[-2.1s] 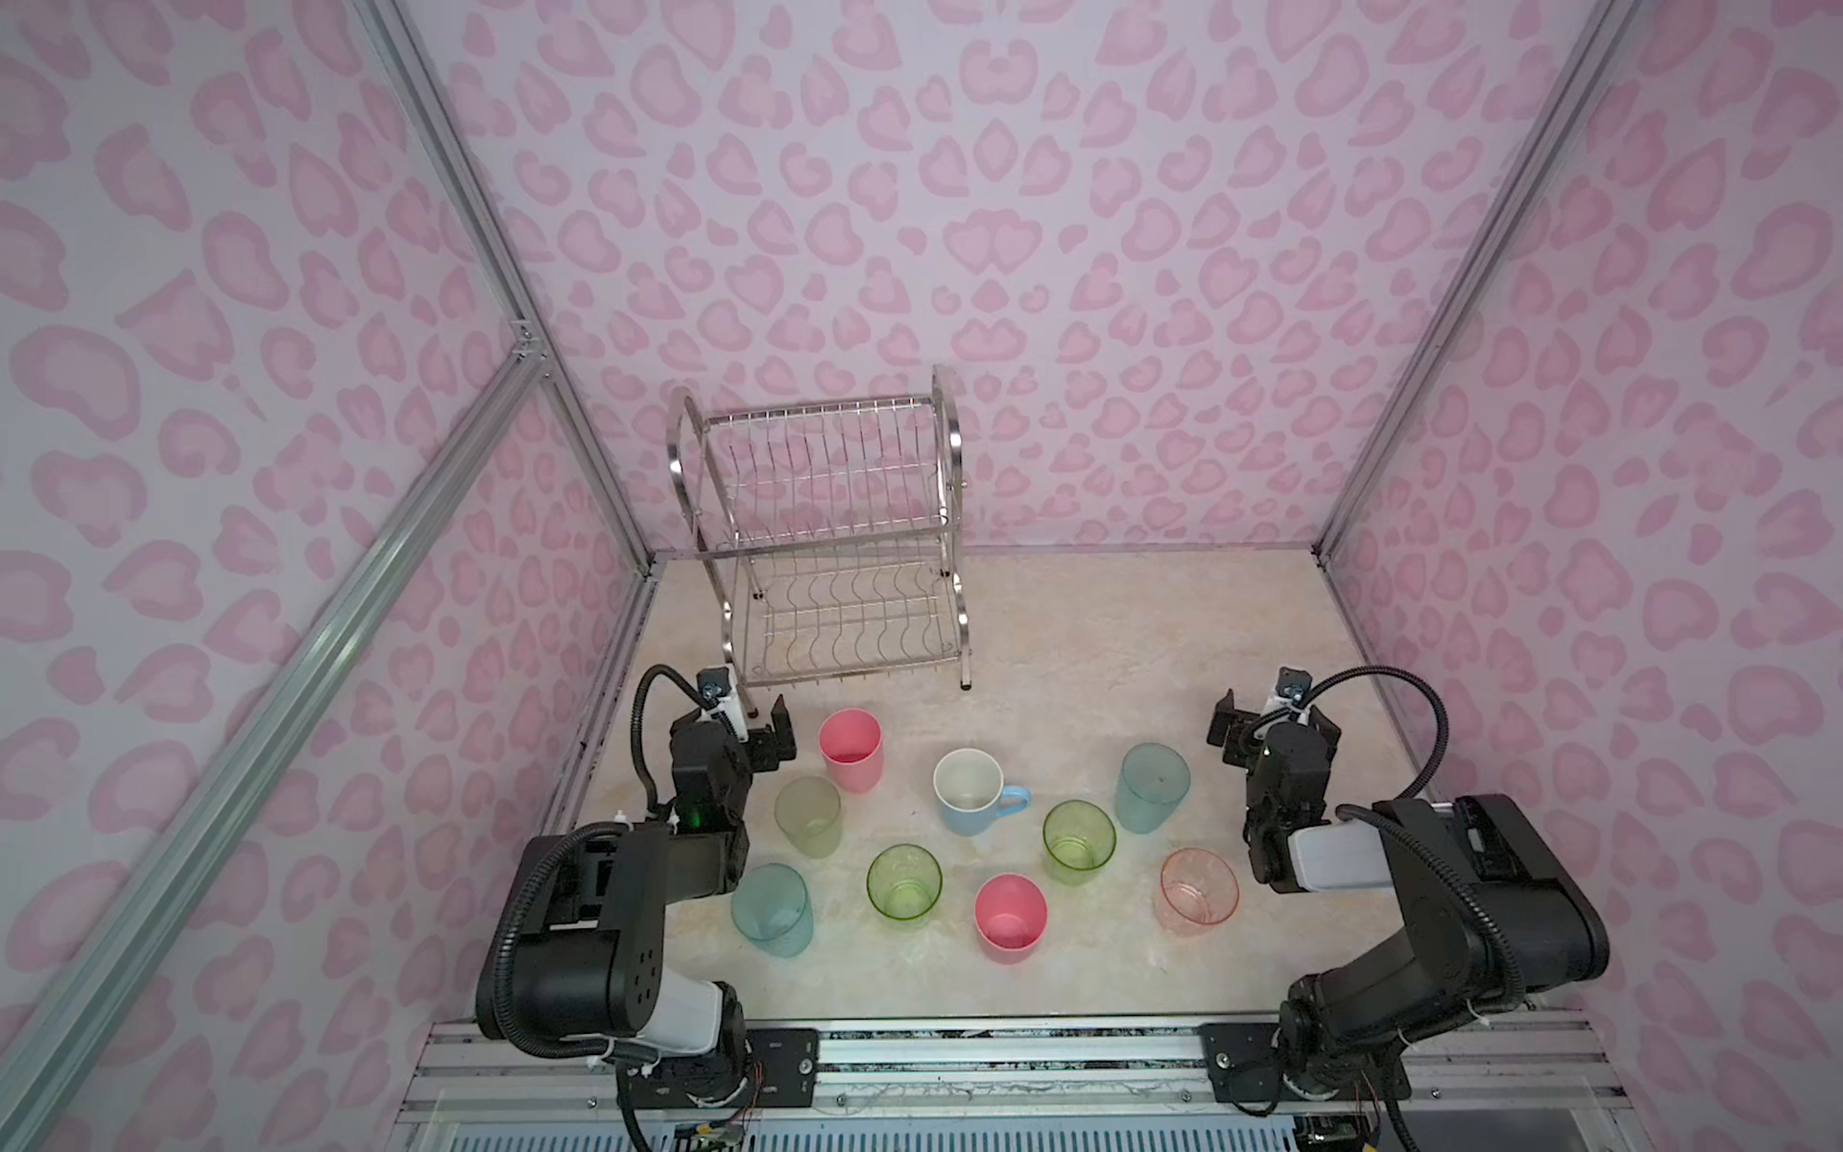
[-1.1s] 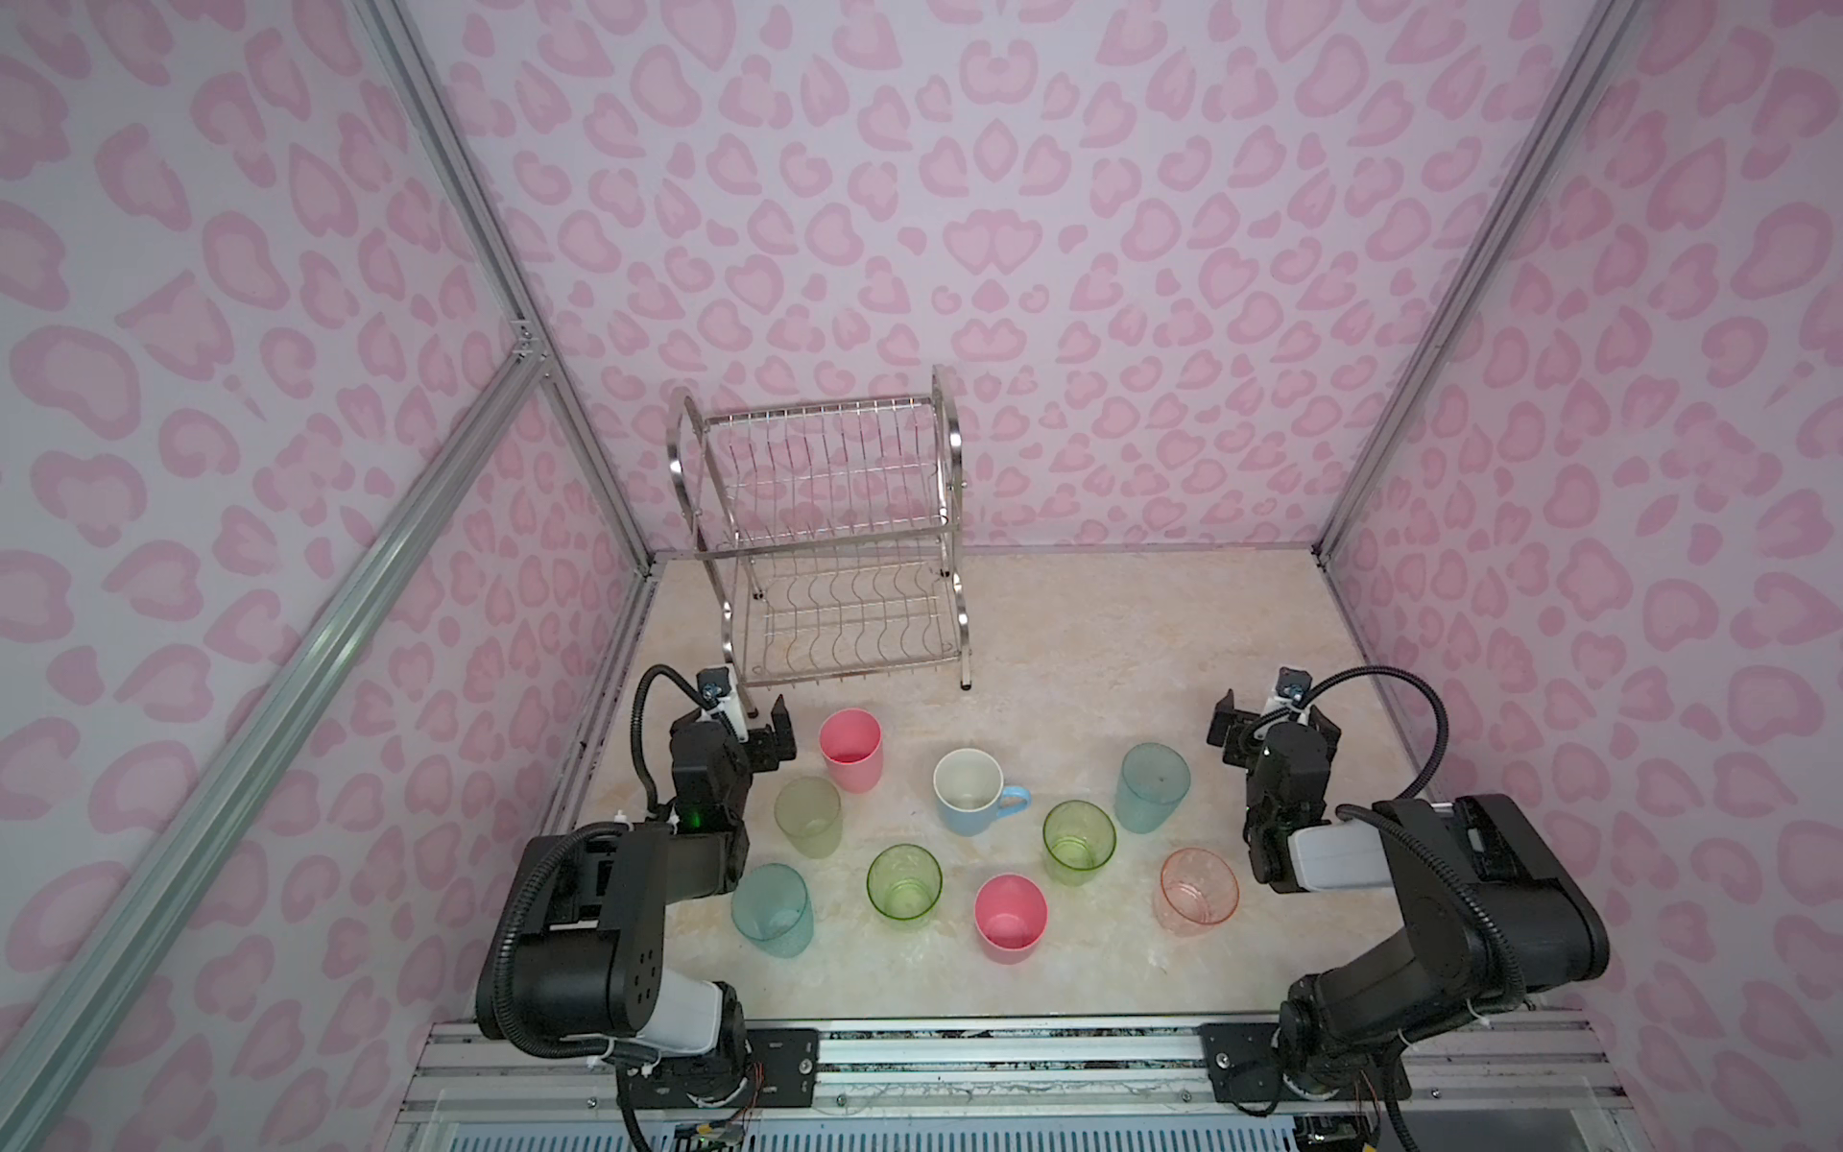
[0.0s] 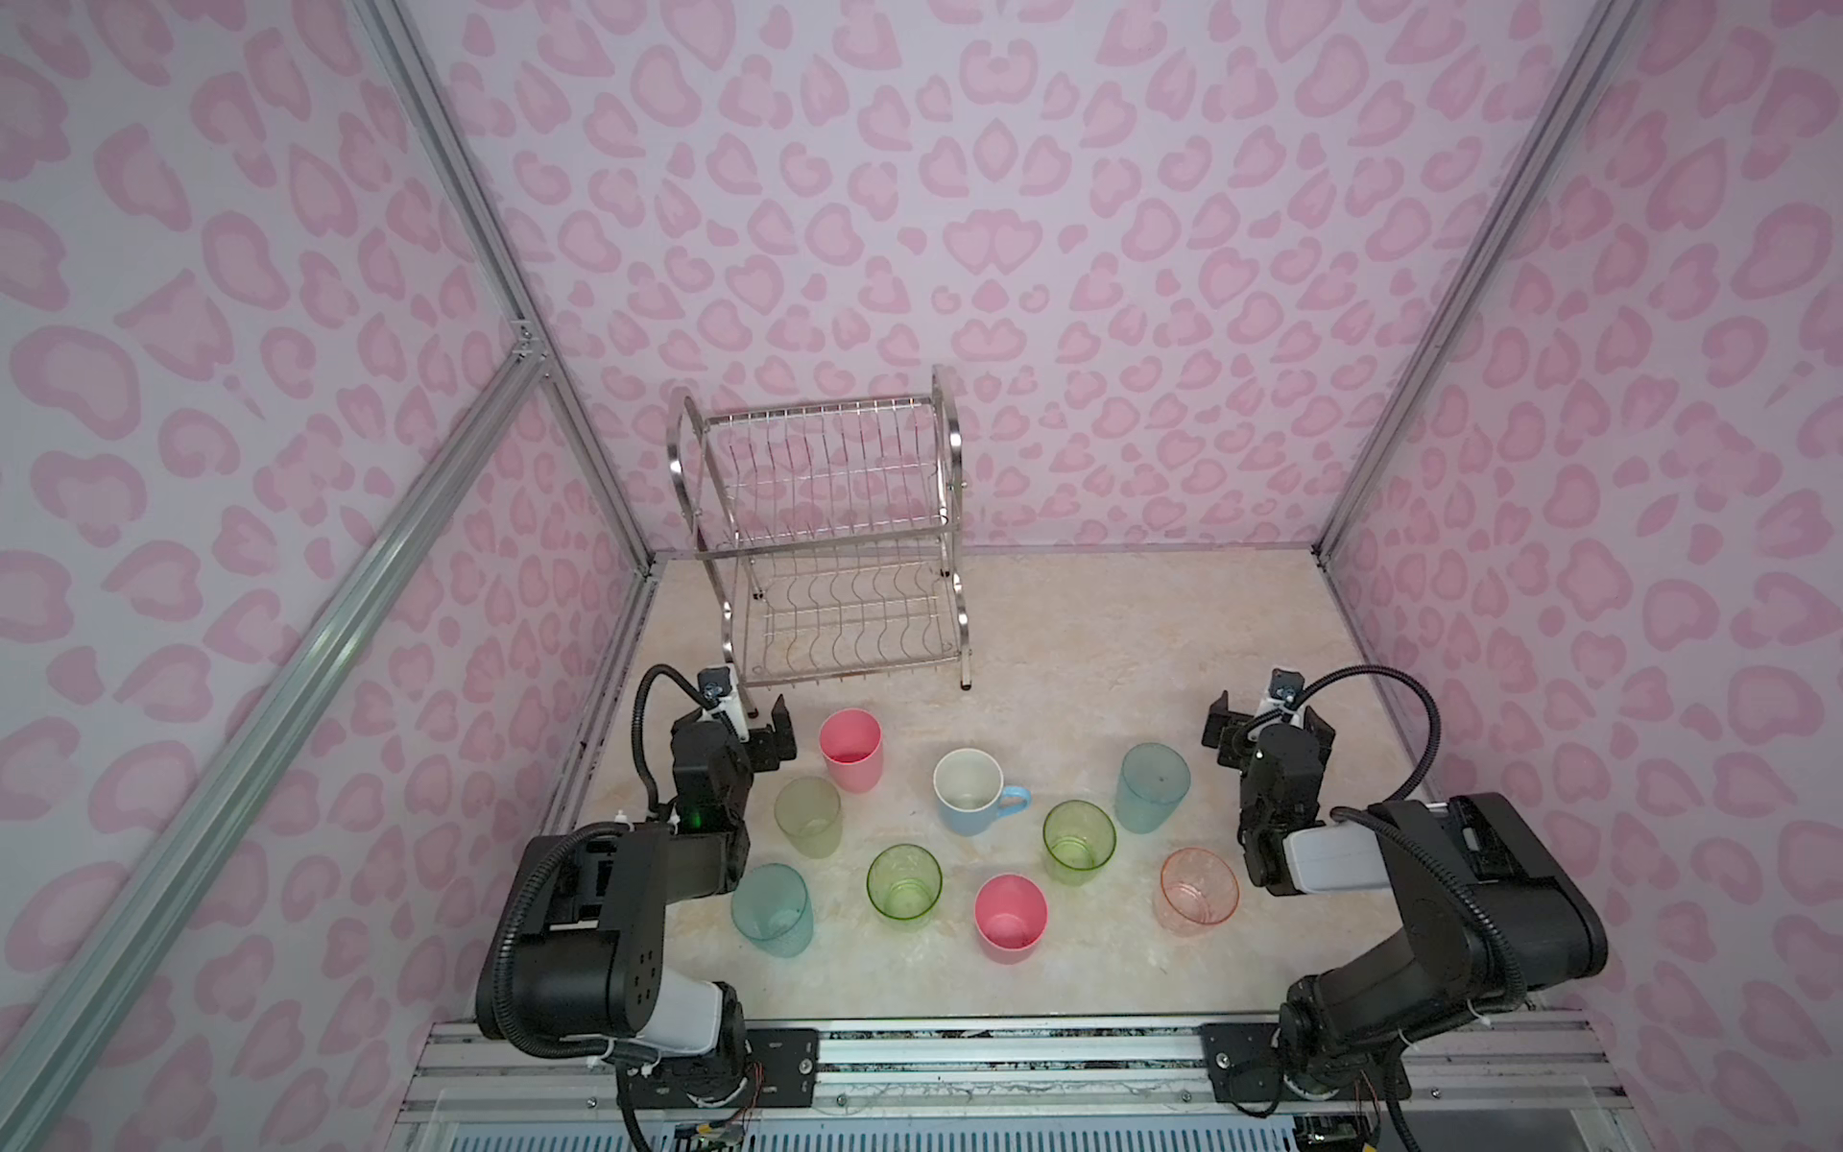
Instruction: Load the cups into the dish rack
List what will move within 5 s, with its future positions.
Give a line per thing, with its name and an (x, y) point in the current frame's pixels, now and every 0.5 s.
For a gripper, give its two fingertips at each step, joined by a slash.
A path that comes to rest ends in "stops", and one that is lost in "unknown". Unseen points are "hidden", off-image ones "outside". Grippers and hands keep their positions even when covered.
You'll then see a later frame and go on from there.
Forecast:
pink plastic cup: (852, 752) (852, 752) (852, 752) (852, 752) (852, 752) (852, 752) (856, 754) (862, 759) (870, 740) (902, 683) (939, 630)
robot's left gripper: (713, 706)/(782, 700) (685, 686)/(759, 671) (670, 684)/(742, 653) (727, 737)/(783, 713) (789, 759)/(830, 747) (813, 754)/(844, 748) (820, 756)/(842, 753) (828, 754)/(834, 753) (831, 735)/(834, 735) (853, 691)/(856, 690) (897, 633)/(900, 632)
robot's right gripper: (1228, 697)/(1304, 711) (1235, 697)/(1311, 714) (1254, 676)/(1333, 698) (1240, 622)/(1310, 643) (1132, 628)/(1192, 631) (1122, 634)/(1181, 635) (1121, 635)/(1178, 636) (1123, 636)/(1181, 637) (1123, 632)/(1182, 634) (1105, 601)/(1159, 612) (1080, 524)/(1103, 564)

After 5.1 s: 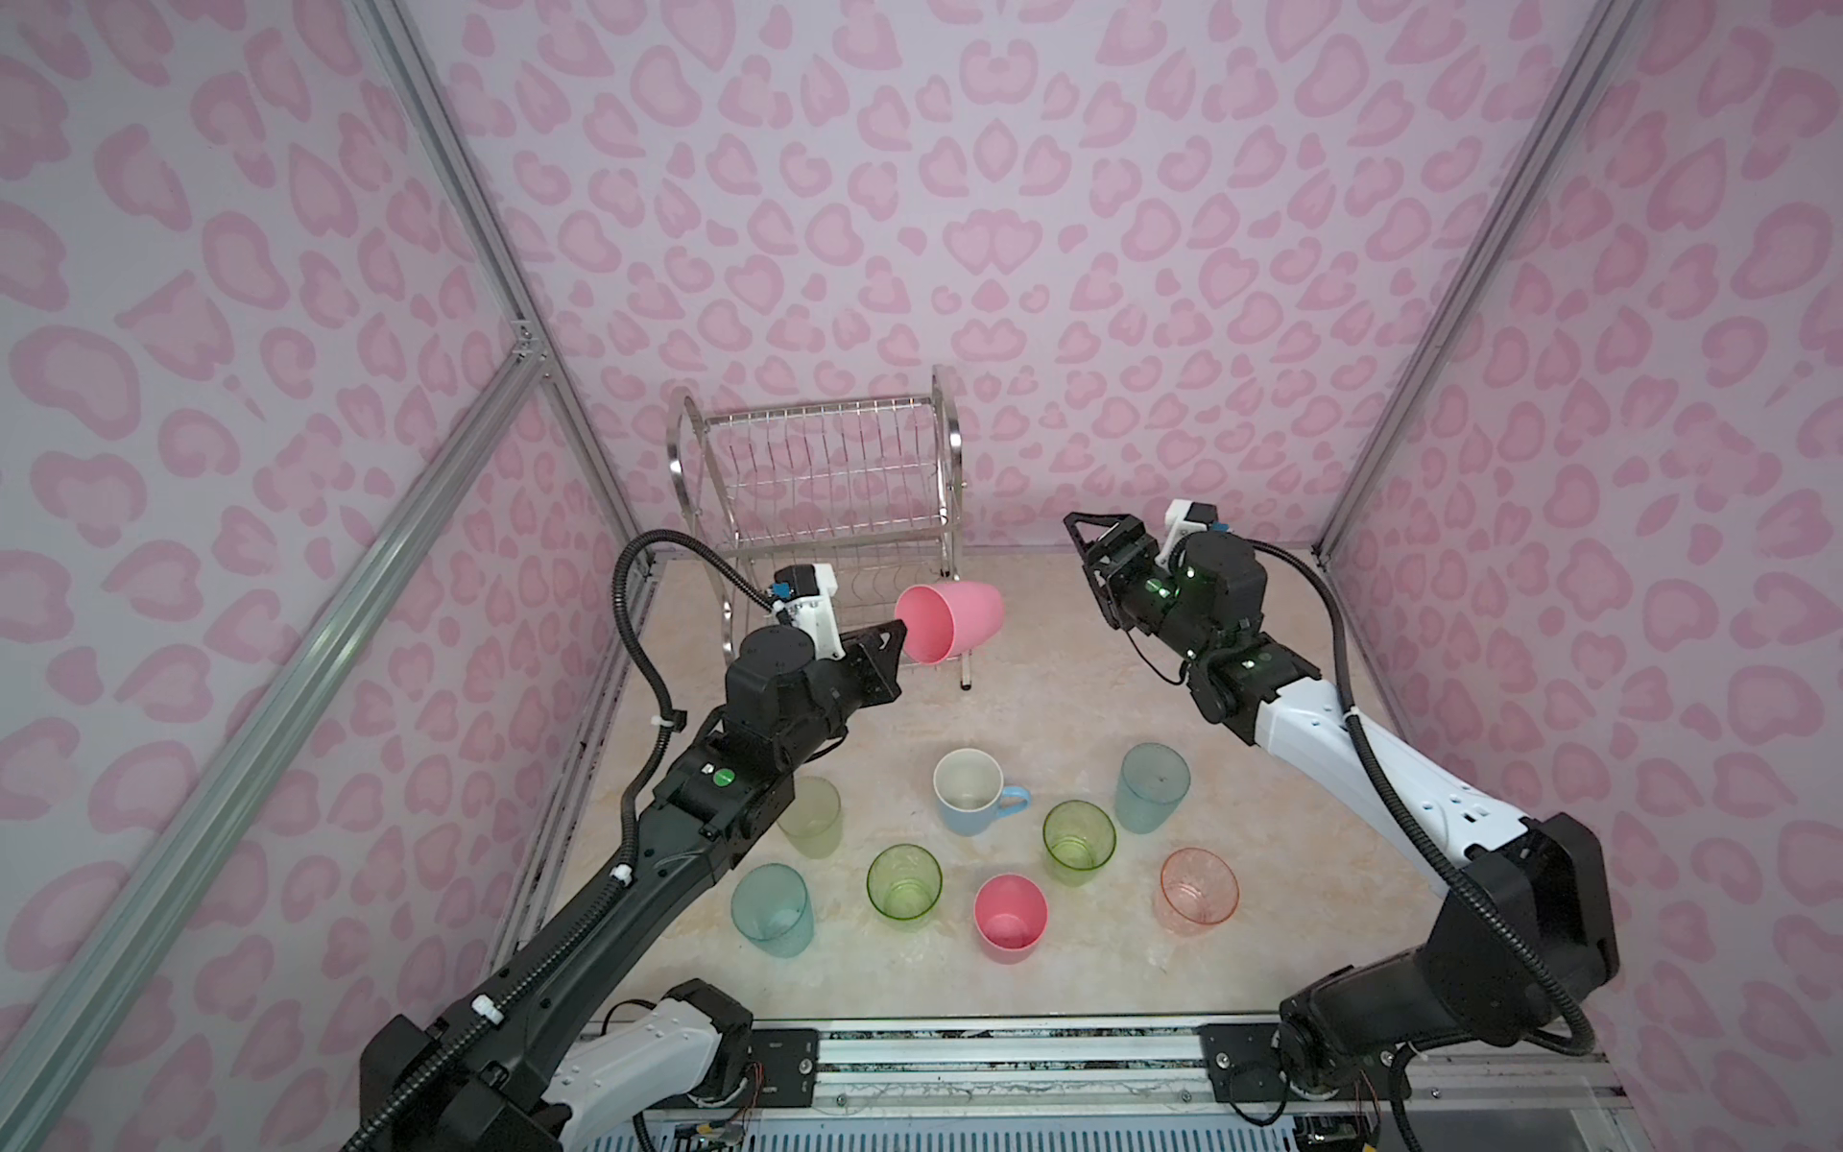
pink plastic cup: (947, 619) (965, 588) (978, 571) (982, 569) (993, 583) (979, 616) (936, 630) (913, 622) stops
robot's left gripper: (900, 626)/(902, 625) (916, 600)/(918, 599) (934, 584)/(936, 583) (942, 579)/(944, 578) (908, 591)/(943, 579) (805, 641)/(847, 621) (752, 672)/(796, 649) (750, 681)/(793, 658) (755, 688)/(797, 665) (757, 687)/(798, 665) (758, 703)/(803, 679)
robot's right gripper: (1068, 519)/(1085, 562) (1023, 520)/(1025, 571) (1013, 517)/(1005, 569) (1012, 514)/(1003, 554) (1030, 516)/(1035, 545) (974, 584)/(1008, 584) (913, 601)/(953, 589) (886, 580)/(927, 570) (879, 579)/(920, 568) (878, 584)/(924, 573) (864, 593)/(926, 573)

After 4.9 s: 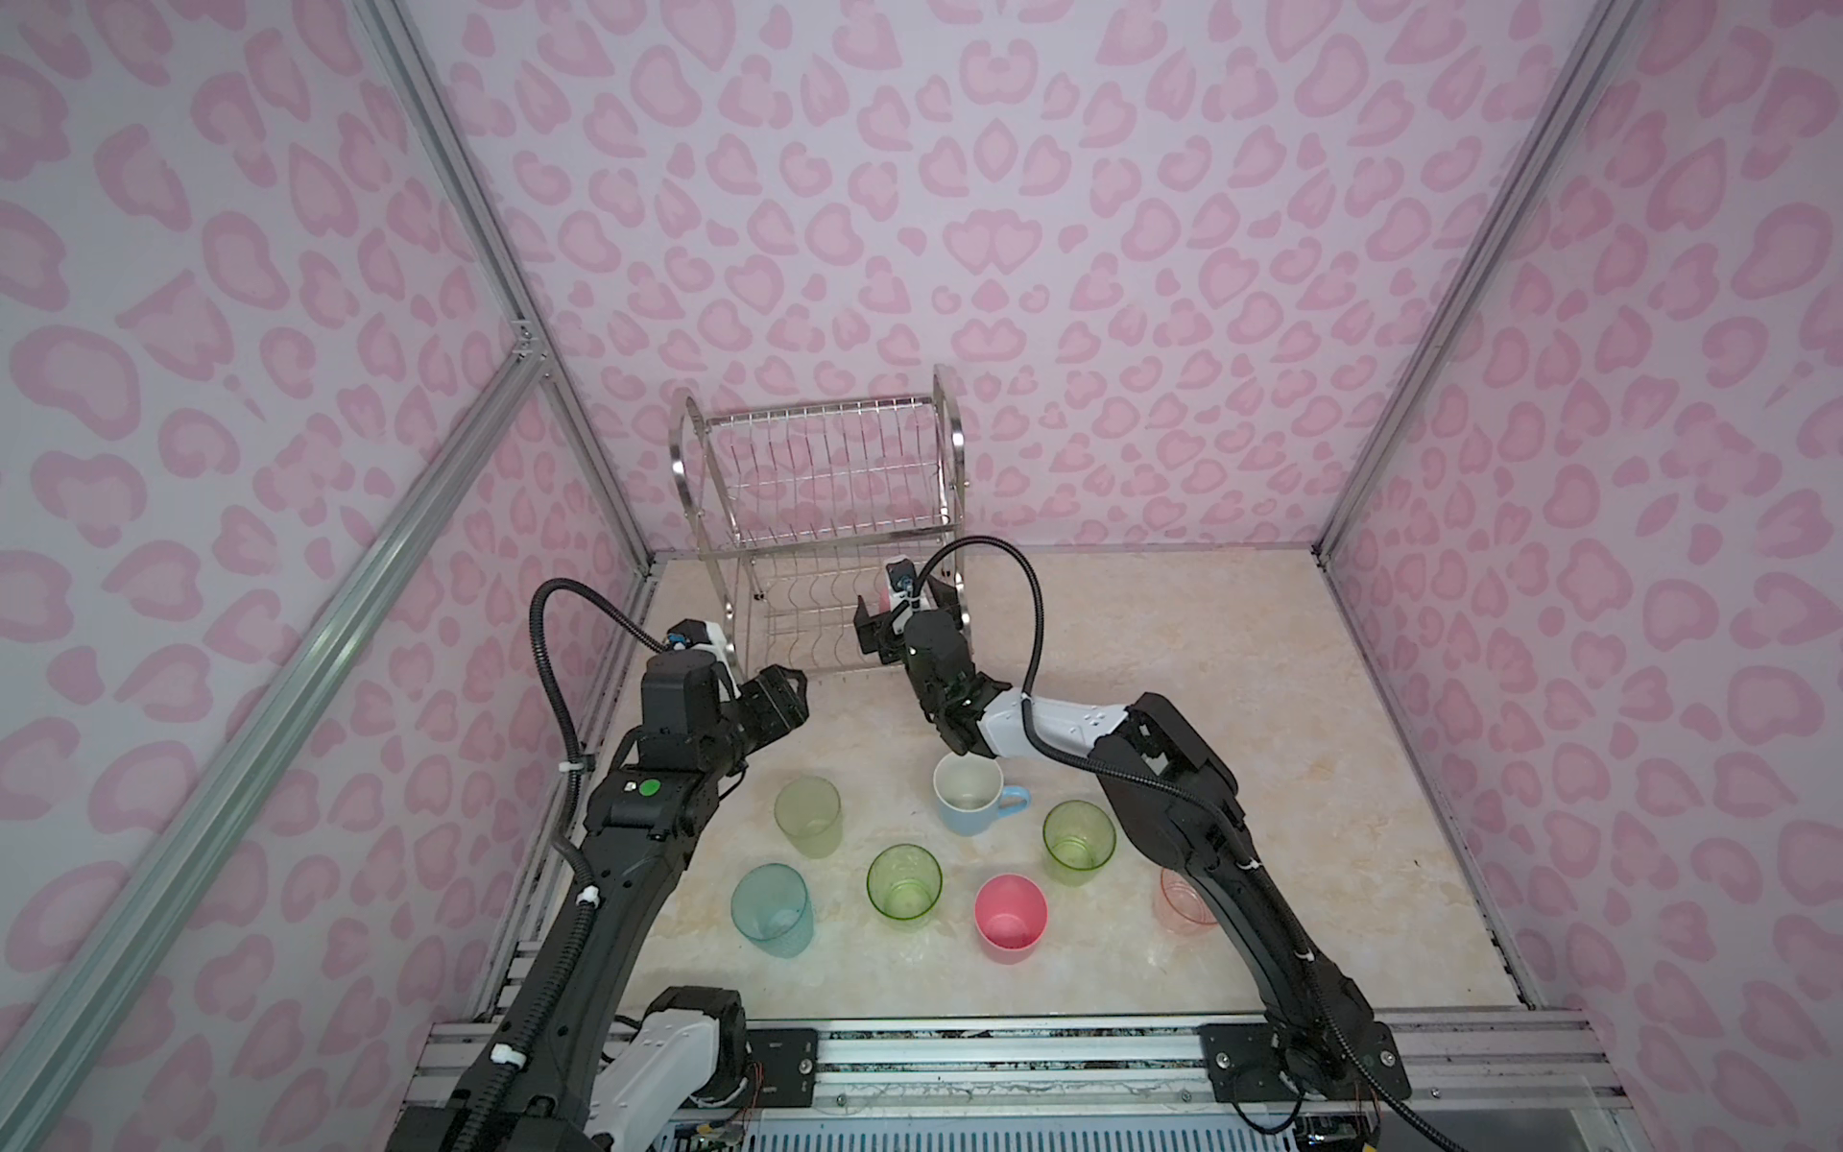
pink plastic cup: (904, 613) (904, 613) (904, 613) (904, 613) (904, 613) (906, 610) (910, 598) (910, 583) stops
robot's left gripper: (757, 701)/(803, 677) (777, 710)/(809, 693) (835, 706)/(861, 697) (876, 678)/(905, 676) (892, 653)/(922, 653) (888, 638)/(917, 638) (892, 619)/(920, 619) (894, 601)/(921, 599) (898, 586)/(925, 582) (895, 614)/(926, 608) (884, 637)/(926, 633)
robot's right gripper: (863, 596)/(925, 577) (869, 608)/(932, 585) (933, 642)/(994, 614) (1041, 664)/(1103, 644) (1082, 670)/(1145, 657) (1096, 672)/(1160, 661) (1095, 677)/(1158, 666) (1097, 684)/(1161, 674) (1096, 689)/(1159, 680) (1098, 689)/(1161, 680) (1078, 694)/(1140, 681)

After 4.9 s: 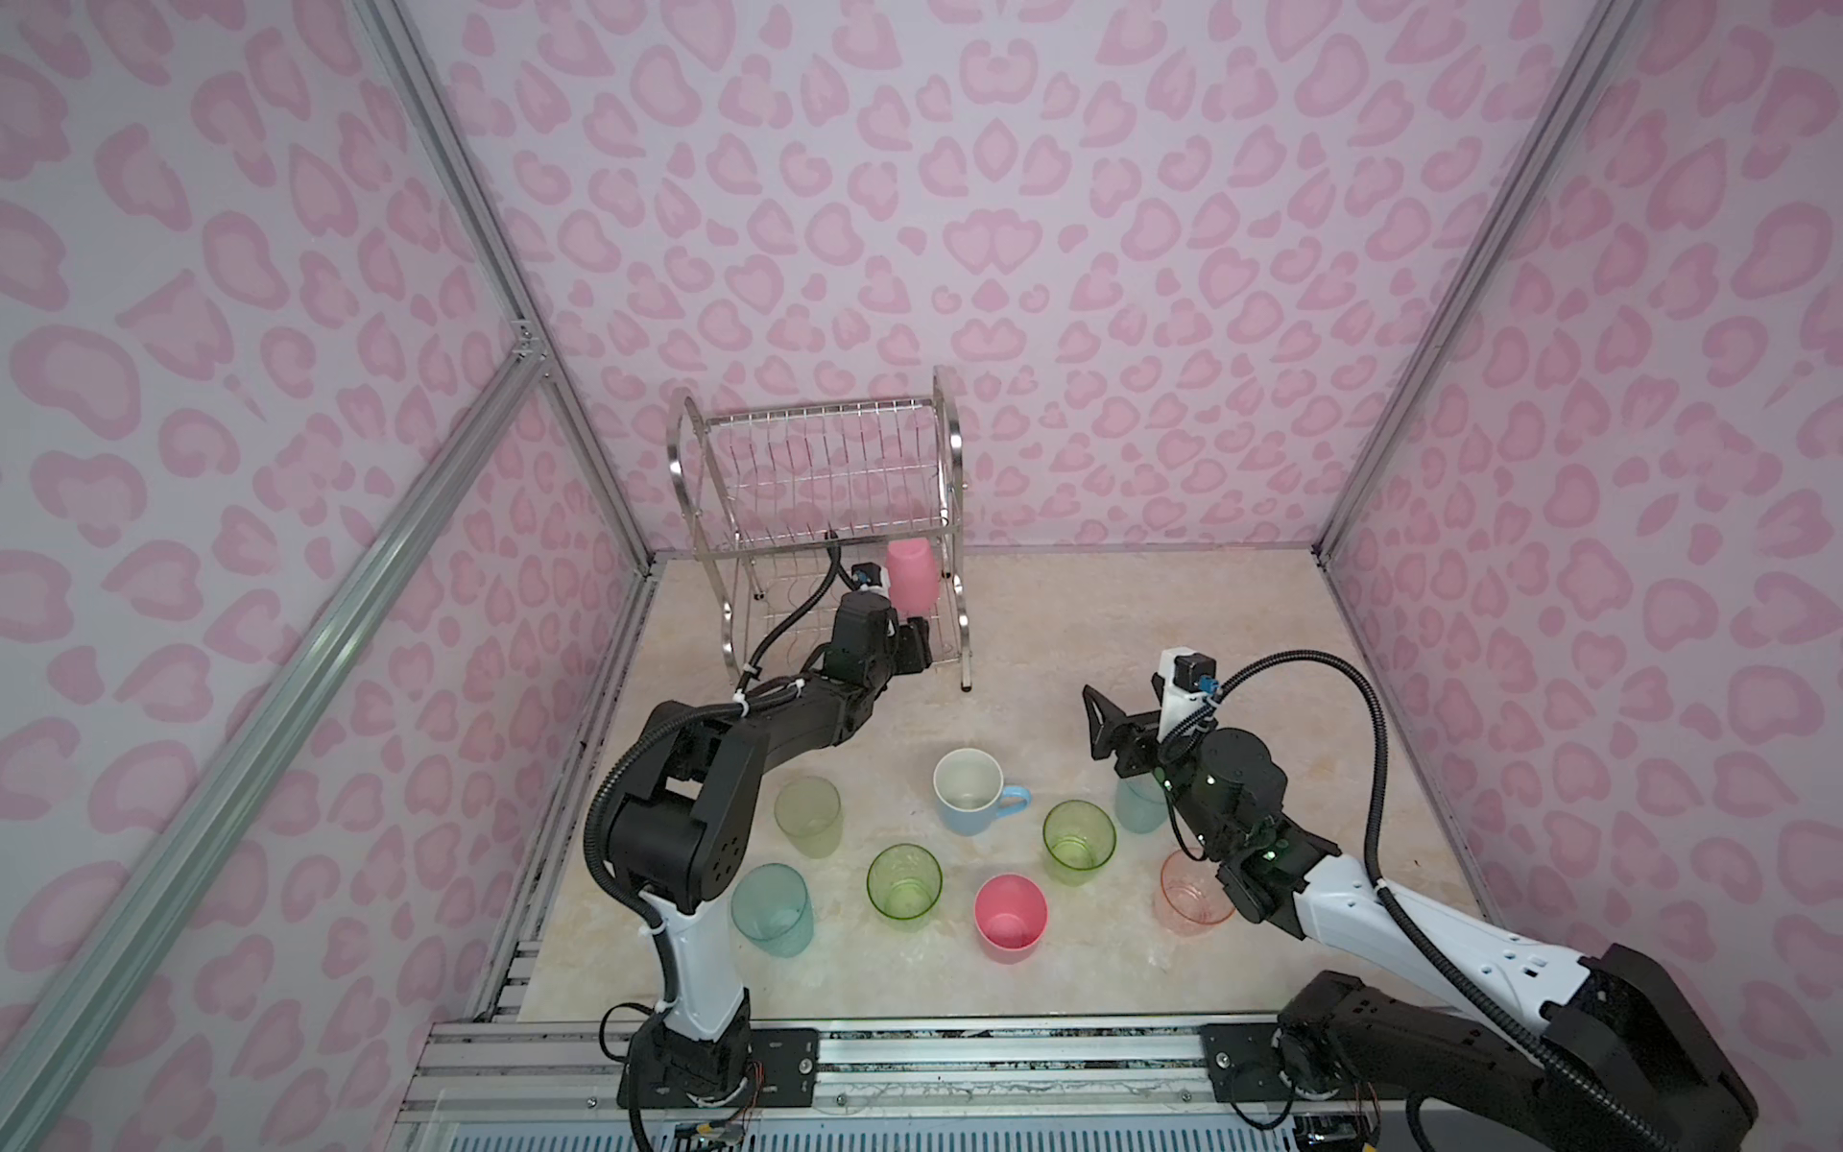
robot's left gripper: (887, 629)/(927, 624) (881, 654)/(925, 653) (849, 696)/(898, 692) (829, 730)/(882, 726) stops
robot's right gripper: (1087, 690)/(1150, 679) (1013, 729)/(1066, 692) (953, 815)/(986, 749) (952, 822)/(972, 755) (966, 838)/(977, 771) (968, 830)/(976, 773) (959, 829)/(964, 788) (959, 816)/(961, 799) (964, 804)/(965, 793) (962, 826)/(965, 797) (963, 820)/(963, 813)

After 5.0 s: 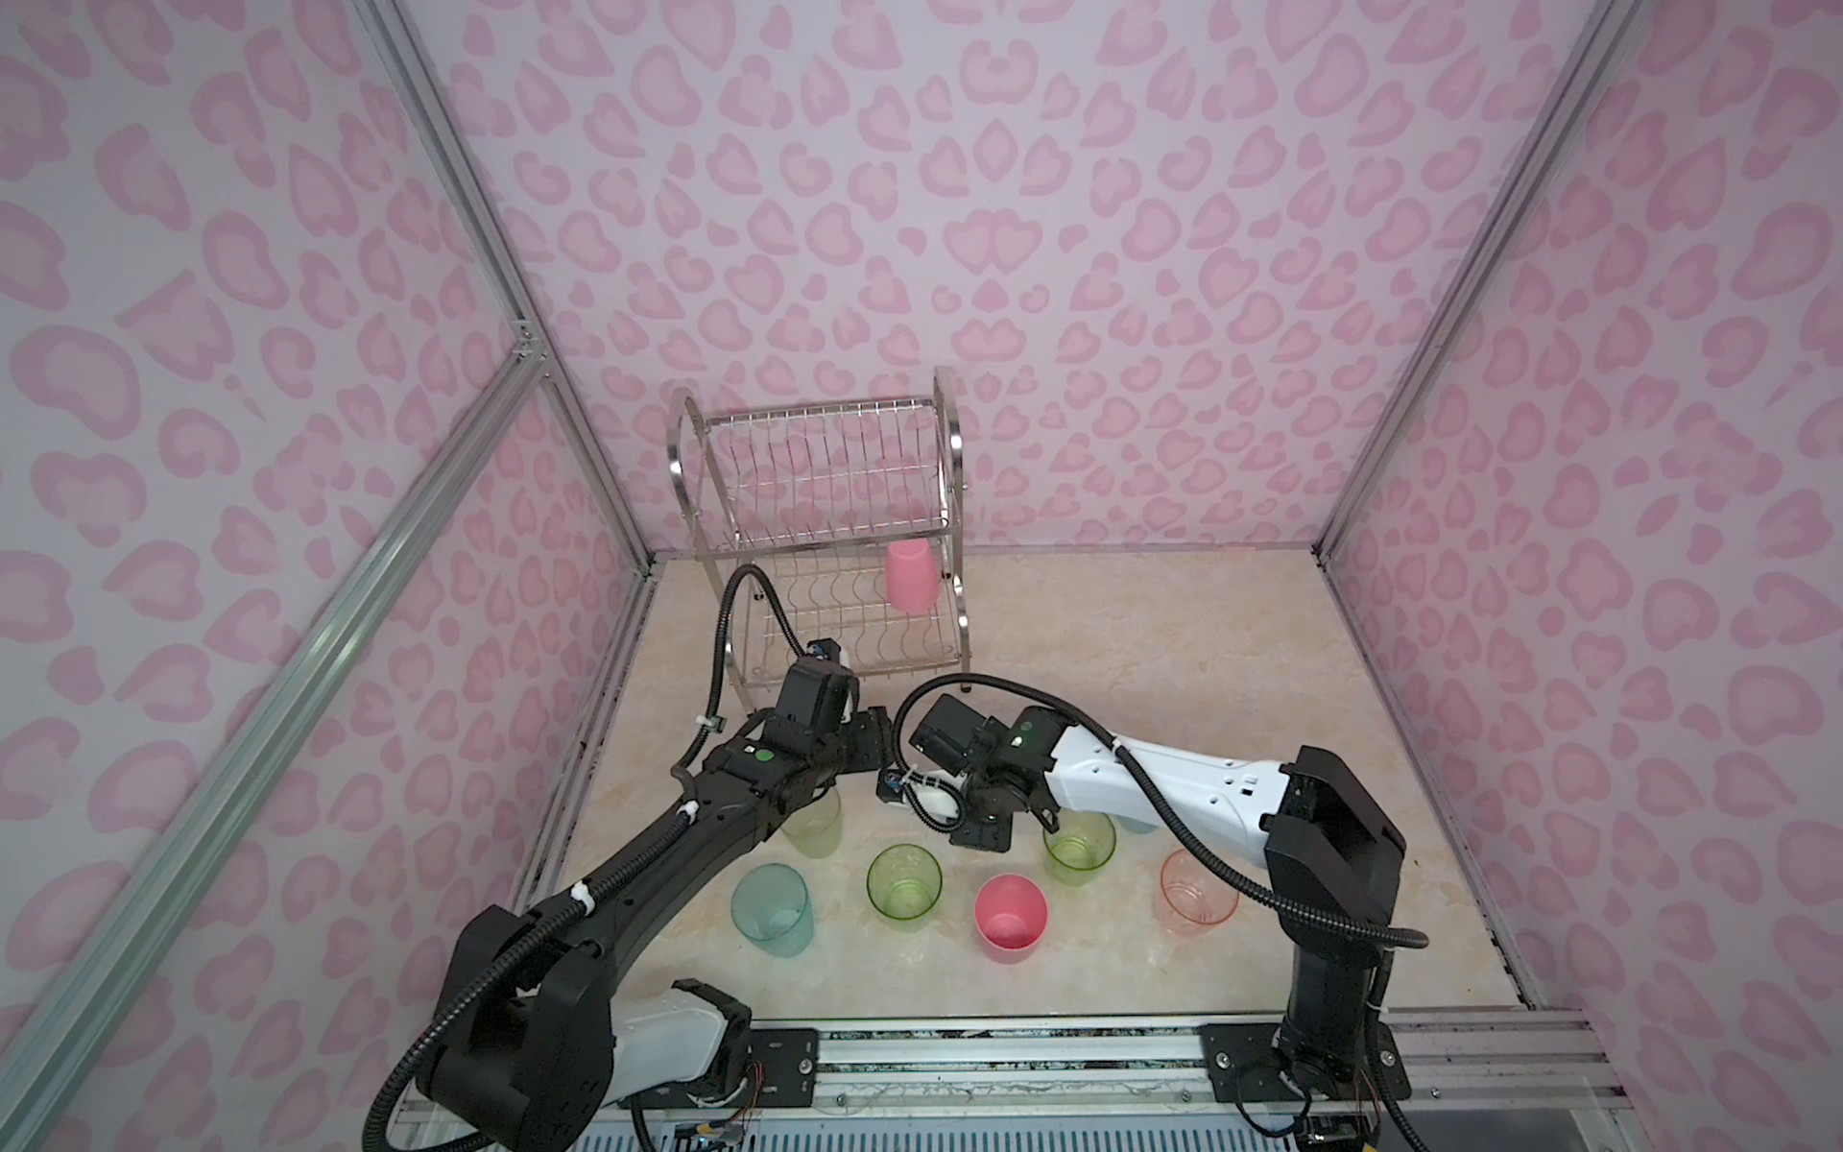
light blue mug: hidden hidden (1005, 711) (1094, 600) (1135, 527) (1147, 513) stops
robot's left gripper: (841, 733)/(891, 727) (839, 725)/(888, 718) (863, 700)/(908, 691) (938, 652)/(969, 644) (1036, 616)/(1055, 606) (1080, 564)/(1095, 556) (1115, 562)/(1128, 555) (1121, 559)/(1130, 554) stops
robot's right gripper: (964, 819)/(964, 814) (970, 804)/(970, 801) (1005, 733)/(1007, 731) (1093, 595)/(1094, 595) (1161, 516)/(1160, 517) stops

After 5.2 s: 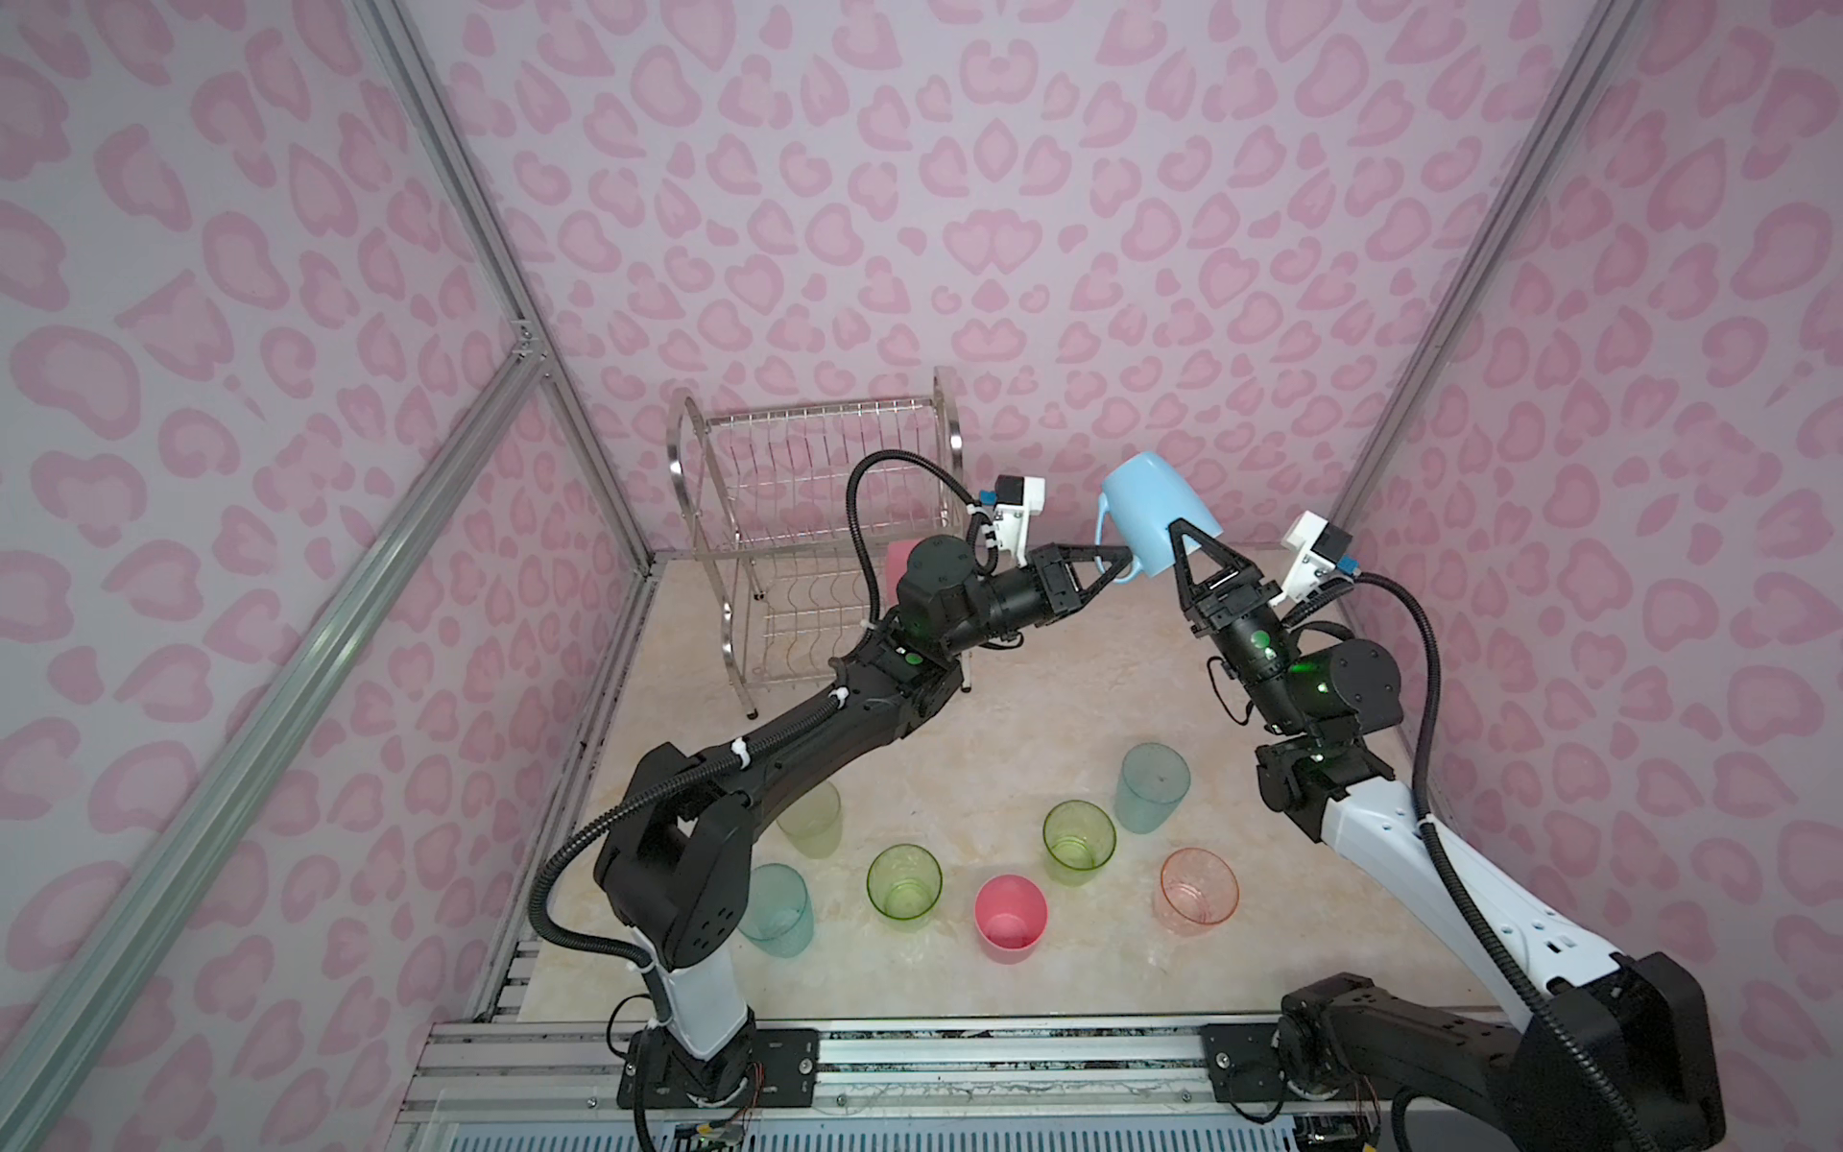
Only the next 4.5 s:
light blue mug: (1155, 513) (1129, 541) (1084, 583) (986, 647) (911, 649) (862, 635) (855, 609) (855, 590) (854, 573) (853, 556)
robot's left gripper: (1127, 558)/(1131, 556) (1103, 568)/(1110, 568) (1070, 605)/(1079, 606) (968, 678)/(978, 681) (886, 694)/(897, 696) (851, 667)/(863, 668) (850, 643)/(860, 643) (853, 620)/(863, 620) (849, 602)/(858, 601) (853, 580)/(862, 580)
robot's right gripper: (1172, 525)/(1171, 526) (1164, 568)/(1161, 580) (1183, 601)/(1188, 614) (1199, 615)/(1218, 627) (1183, 624)/(1206, 633) (1146, 636)/(1173, 639) (1143, 644)/(1171, 646) (1134, 644)/(1162, 646) (1125, 635)/(1153, 636) (1120, 632)/(1148, 633)

